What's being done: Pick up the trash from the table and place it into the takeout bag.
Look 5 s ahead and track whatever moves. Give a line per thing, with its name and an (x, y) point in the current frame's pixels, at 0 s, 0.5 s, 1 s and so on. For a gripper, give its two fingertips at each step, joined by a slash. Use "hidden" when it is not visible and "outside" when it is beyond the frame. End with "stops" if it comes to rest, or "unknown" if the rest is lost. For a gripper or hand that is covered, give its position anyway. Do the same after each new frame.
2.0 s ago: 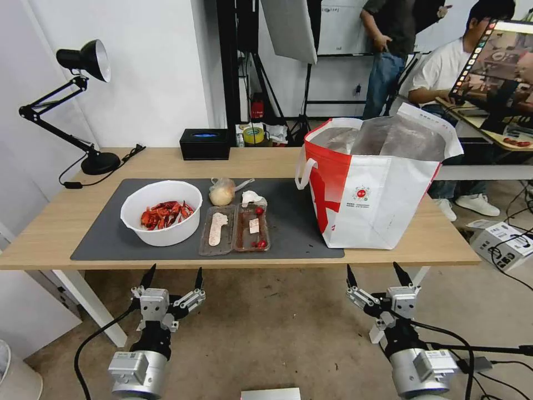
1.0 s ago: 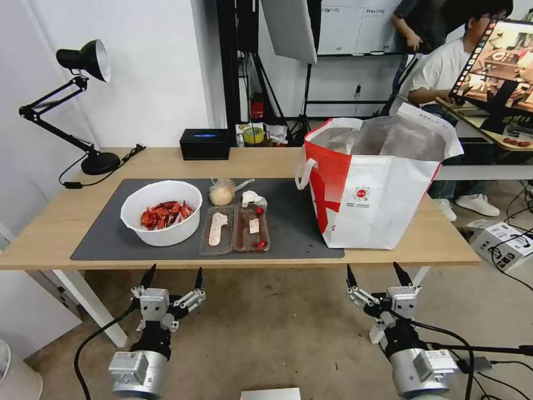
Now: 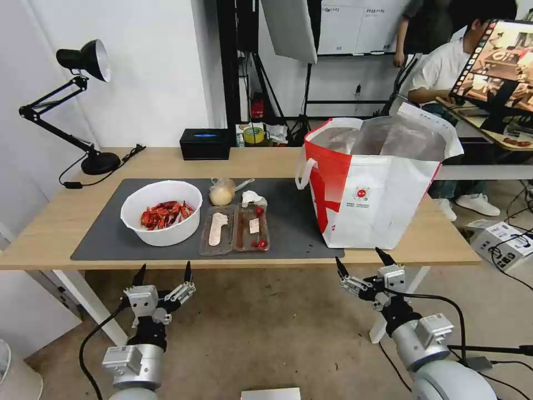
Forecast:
clear plastic clamshell box: (235, 229) (235, 229) (235, 229) (235, 229) (235, 229) (235, 229) (235, 229) (235, 229) (236, 227) (244, 224) (252, 225)
robot's left gripper: (145, 267)/(189, 262) (157, 269)/(197, 262) (191, 258)/(206, 230) (219, 255)/(232, 228) (231, 256)/(246, 231) (236, 254)/(251, 229) (234, 257)/(248, 232) (228, 257)/(242, 231) (224, 252)/(235, 225) (223, 236)/(231, 208) (233, 232)/(242, 205)
robot's right gripper: (377, 251)/(337, 259) (377, 251)/(337, 259) (375, 252)/(335, 260) (373, 252)/(334, 260) (375, 254)/(335, 262) (376, 256)/(337, 263) (374, 257)/(336, 263) (373, 258)/(335, 265) (372, 260)/(333, 267) (368, 263)/(330, 270) (370, 265)/(332, 272)

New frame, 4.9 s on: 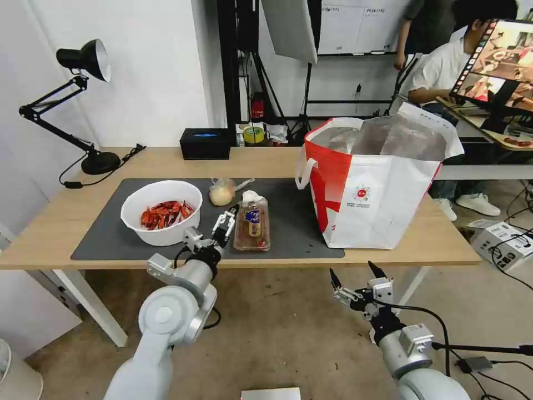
robot's left gripper: (230, 233)/(238, 206) (243, 229)/(256, 205) (250, 220)/(277, 210) (243, 211)/(265, 219) (255, 222)/(259, 225) (257, 227)/(257, 227) (252, 234)/(253, 234) (251, 233)/(251, 233) (246, 233)/(247, 233) stops
robot's right gripper: (370, 264)/(332, 271) (373, 265)/(334, 272) (374, 265)/(335, 272) (365, 253)/(329, 255) (356, 238)/(327, 234) (339, 235)/(314, 230) (320, 230)/(297, 224) (295, 220)/(271, 211) (281, 225)/(257, 215) (270, 224)/(244, 215) (263, 225)/(237, 216)

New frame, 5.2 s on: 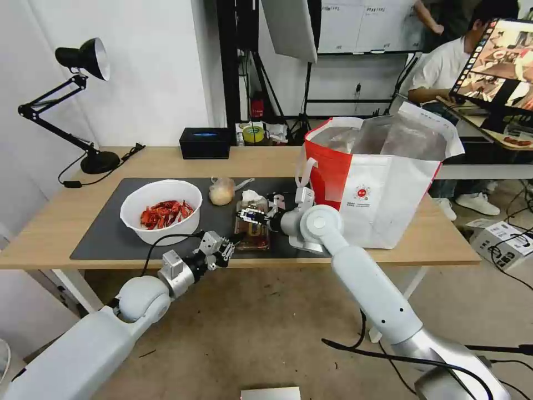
clear plastic clamshell box: (252, 225) (252, 225) (251, 225) (250, 225) (253, 222) (278, 190) (317, 139) (372, 99) (377, 110) (368, 127) hidden
robot's left gripper: (246, 233)/(246, 234) (247, 233)/(247, 233) (248, 233)/(248, 233) (244, 231)/(244, 231) (229, 227)/(229, 228) (216, 244)/(220, 247) (196, 247)/(217, 260) (187, 252)/(217, 270) stops
robot's right gripper: (262, 224)/(236, 215) (259, 226)/(234, 216) (258, 226)/(240, 220) (254, 225)/(251, 224) (253, 223)/(253, 223) (259, 198)/(259, 198) (302, 126)/(302, 126) (379, 95)/(379, 95) (381, 107)/(381, 107) (368, 125)/(368, 124) (368, 131)/(362, 126)

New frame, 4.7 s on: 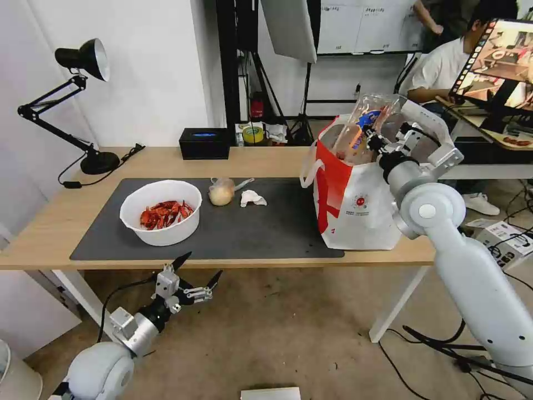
robot's left gripper: (191, 254)/(221, 271) (191, 252)/(222, 270) (193, 251)/(223, 269) (189, 249)/(220, 265) (180, 248)/(212, 264) (169, 248)/(202, 263) (162, 248)/(196, 262) (154, 254)/(189, 266) (151, 262)/(186, 273) stops
robot's right gripper: (366, 128)/(366, 128) (370, 134)/(358, 123) (376, 141)/(355, 120) (377, 125)/(348, 113) (365, 126)/(329, 133) (359, 164)/(322, 178) (361, 210)/(325, 220) (361, 245)/(325, 252) (355, 257)/(321, 263) (353, 259)/(318, 265) (327, 243)/(293, 254)

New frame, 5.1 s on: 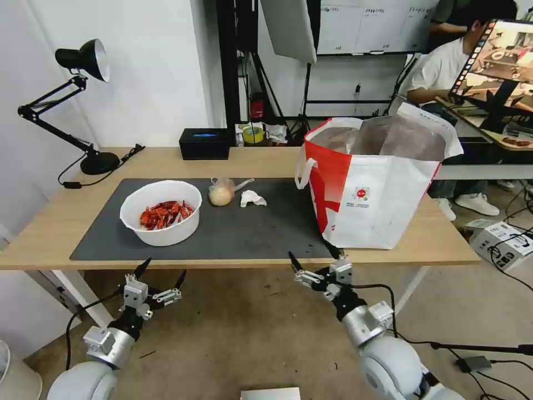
crumpled white tissue: (252, 198) (252, 198) (252, 198) (252, 198) (252, 198) (252, 197) (253, 191) (253, 185) (258, 171) (317, 120) (359, 111)
robot's left gripper: (151, 260)/(186, 271) (151, 257)/(186, 269) (150, 257)/(185, 268) (145, 257)/(181, 268) (146, 258)/(181, 268) (144, 258)/(180, 268) (144, 258)/(180, 268) (145, 260)/(181, 270) (146, 260)/(183, 271) (149, 260)/(186, 271) (161, 256)/(196, 267)
robot's right gripper: (323, 242)/(290, 254) (294, 219)/(262, 232) (280, 198)/(249, 206) (270, 184)/(241, 189) (266, 189)/(238, 193) (266, 193)/(239, 197) (260, 199)/(246, 200) (255, 196)/(254, 196) (257, 179)/(256, 179) (319, 120)/(318, 120) (367, 116)/(367, 116)

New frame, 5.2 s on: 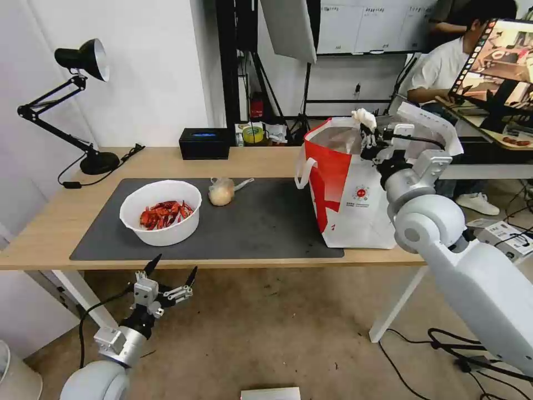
crumpled white tissue: (365, 119) (353, 143) hidden hidden hidden hidden hidden hidden hidden hidden hidden
robot's left gripper: (161, 257)/(196, 268) (160, 258)/(196, 269) (154, 258)/(191, 268) (152, 259)/(189, 270) (153, 262)/(190, 272) (152, 266)/(189, 276) (152, 266)/(189, 276) (150, 264)/(187, 274) (143, 266)/(181, 275) (139, 267)/(177, 276) (138, 268)/(177, 277)
robot's right gripper: (368, 127)/(362, 126) (384, 127)/(357, 126) (381, 124)/(341, 124) (352, 176)/(314, 188) (359, 238)/(321, 246) (362, 262)/(325, 268) (360, 262)/(324, 267) (332, 238)/(296, 248) (293, 206)/(259, 216) (262, 175)/(232, 183) (242, 174)/(214, 181)

